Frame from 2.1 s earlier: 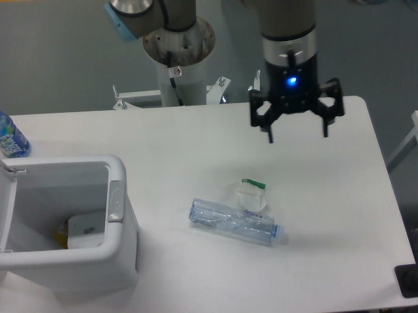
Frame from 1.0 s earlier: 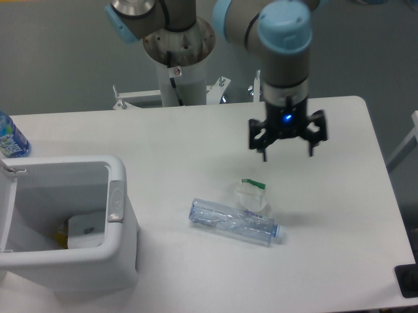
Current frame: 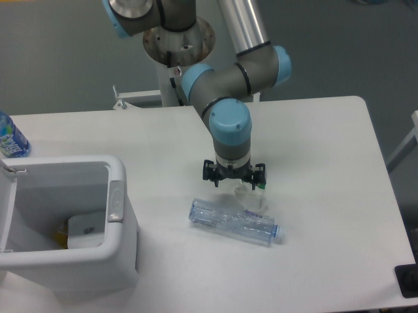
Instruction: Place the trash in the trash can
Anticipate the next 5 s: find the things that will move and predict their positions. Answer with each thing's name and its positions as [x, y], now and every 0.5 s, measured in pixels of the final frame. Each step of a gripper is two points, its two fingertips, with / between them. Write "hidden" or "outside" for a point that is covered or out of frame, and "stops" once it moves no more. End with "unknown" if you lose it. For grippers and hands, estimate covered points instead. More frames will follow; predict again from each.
crumpled white and green wrapper: [251, 195] [253, 197] [254, 193] [255, 188] [192, 204] [129, 220] [67, 235] [52, 234] stops
gripper: [252, 185]/[218, 182] [251, 190]/[234, 188] [251, 184]/[251, 184] [252, 173]/[252, 173] [206, 180]/[206, 180] [91, 172]/[91, 172] [94, 172]/[36, 158] [180, 174]/[127, 172] [264, 176]/[231, 193] [273, 197]/[248, 219] [274, 206]/[254, 230]

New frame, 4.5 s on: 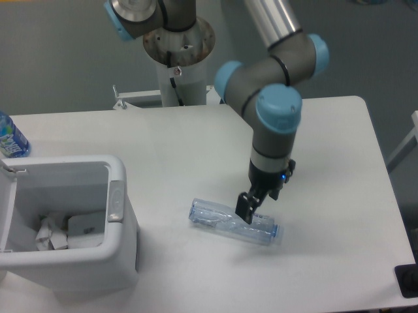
clear plastic bottle: [235, 222] [235, 222] [235, 222] [235, 222] [234, 218] [235, 213] [247, 211] [273, 209] [223, 205] [164, 201] [84, 215]
gripper: [273, 197]/[248, 219] [274, 206]/[254, 230] [272, 213]/[253, 238] [272, 216]/[253, 240] [267, 218]/[252, 238] [265, 220]/[250, 237] [266, 220]/[253, 236] [308, 221]/[293, 240] [318, 207]/[293, 227] [210, 205]/[169, 218] [102, 230]/[55, 238]

